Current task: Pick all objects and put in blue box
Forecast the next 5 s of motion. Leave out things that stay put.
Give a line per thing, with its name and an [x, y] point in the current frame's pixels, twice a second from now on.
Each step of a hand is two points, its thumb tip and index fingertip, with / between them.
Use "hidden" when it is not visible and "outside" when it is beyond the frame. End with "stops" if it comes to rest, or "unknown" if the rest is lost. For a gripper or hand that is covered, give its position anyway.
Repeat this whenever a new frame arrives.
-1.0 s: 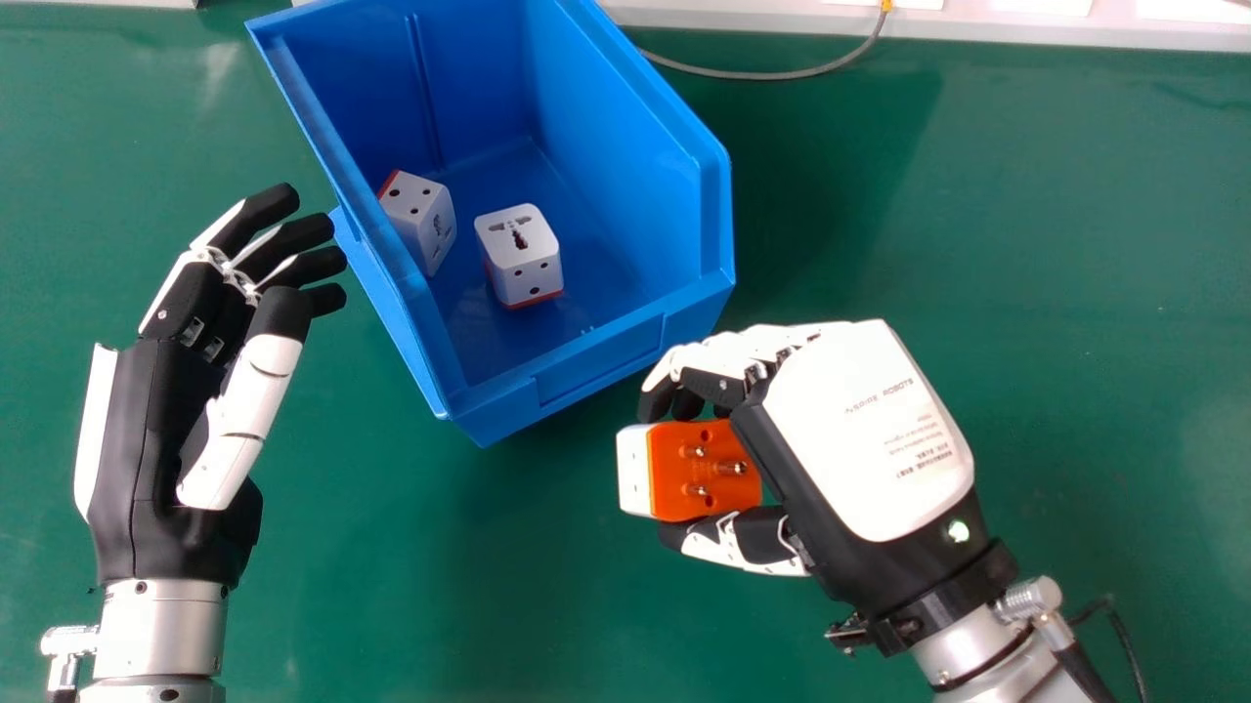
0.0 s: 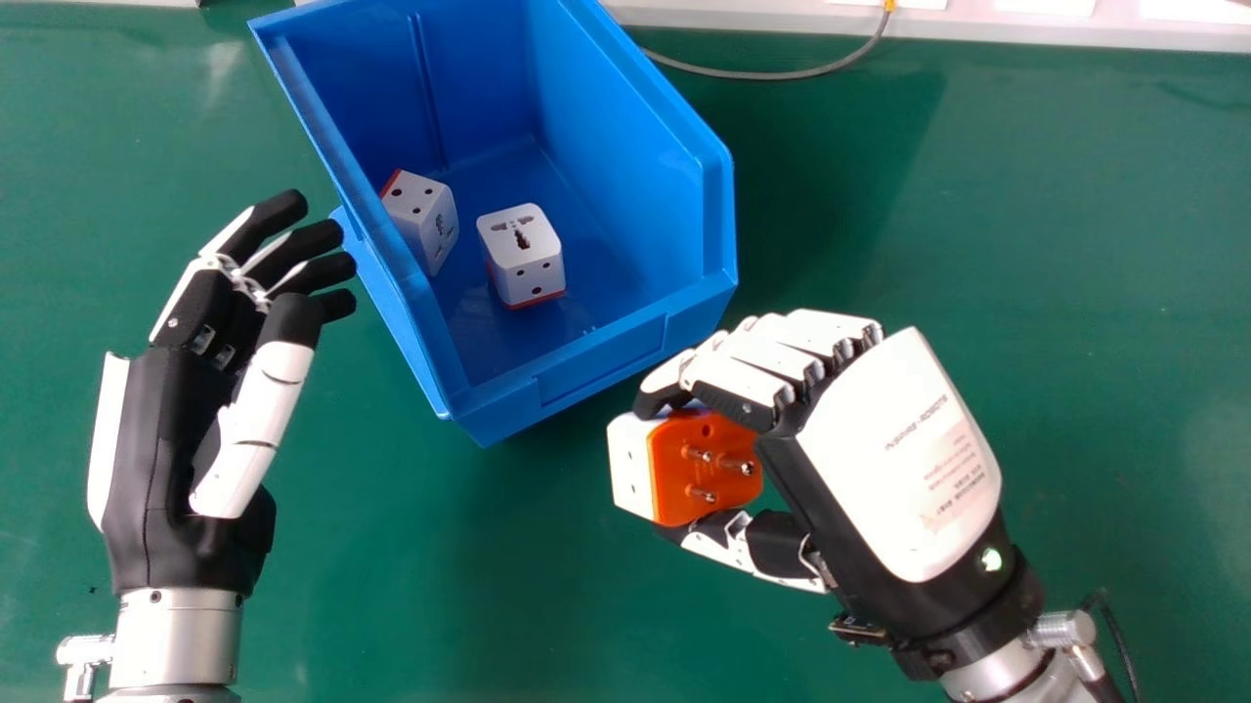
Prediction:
white and orange plug adapter: [684, 467] [647, 366] [583, 271] [516, 207] [524, 186] [572, 205] [622, 237] [645, 246] stops
white and orange plug adapter: [520, 256] [520, 256] [520, 256] [521, 255] [522, 250] [515, 252] [505, 252] [497, 246] stops
blue plastic bin: [502, 201] [502, 201] [502, 201] [504, 200] [506, 197] [511, 195] [530, 193] stops
left robot hand: [297, 301]/[348, 301] [307, 305]/[358, 303] [309, 307]/[356, 305] [309, 307]/[356, 305] [309, 309]/[356, 307] [310, 309]/[357, 309] [314, 309]/[357, 309] [316, 309]/[358, 307] [324, 308]/[364, 307] [331, 303]/[366, 301] [319, 288]/[352, 295]
right robot hand: [661, 527]/[641, 408] [640, 437]/[602, 313] [590, 341]/[531, 215] [534, 267]/[457, 158] [538, 235]/[467, 144] [598, 230]/[520, 132] [638, 230]/[557, 97] [620, 258]/[581, 51] [621, 318]/[673, 15] [668, 403]/[808, 71] [702, 442]/[875, 145]

